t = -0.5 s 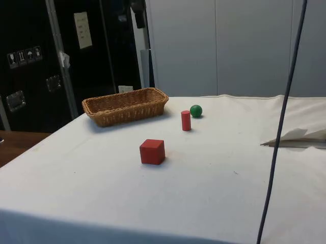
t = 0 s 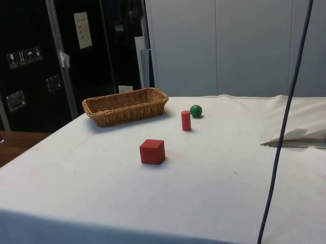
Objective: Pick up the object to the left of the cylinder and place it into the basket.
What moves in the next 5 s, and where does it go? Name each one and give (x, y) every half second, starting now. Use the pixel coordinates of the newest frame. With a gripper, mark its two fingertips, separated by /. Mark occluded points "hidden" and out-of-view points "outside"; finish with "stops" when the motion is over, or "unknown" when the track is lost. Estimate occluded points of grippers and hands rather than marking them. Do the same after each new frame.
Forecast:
red cube: (152, 151) (152, 151) (152, 151) (152, 151) (152, 151) (152, 151) (153, 151) (152, 146) (148, 135) (142, 121) (132, 103)
black robot gripper: (121, 41)/(138, 35) (121, 58)/(139, 51) (121, 75)/(139, 66) (122, 96)/(138, 87) (132, 116)/(148, 101) (140, 134)/(153, 118) (145, 149)/(157, 132) (148, 152)/(158, 136) (144, 142)/(154, 127) (137, 128)/(147, 114) (126, 110)/(137, 97)

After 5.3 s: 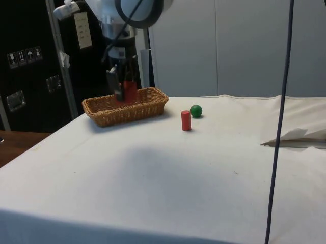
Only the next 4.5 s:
red cube: (126, 93) (119, 86) (116, 83) (116, 84) (120, 91) (123, 99) (120, 104) stops
black robot gripper: (120, 100)/(131, 88) (114, 92)/(125, 82) (111, 90)/(122, 79) (111, 90)/(121, 80) (115, 96)/(125, 87) (118, 102)/(128, 92) (115, 102)/(128, 90) (115, 94)/(128, 83) (114, 81)/(128, 71) (111, 70)/(126, 62)

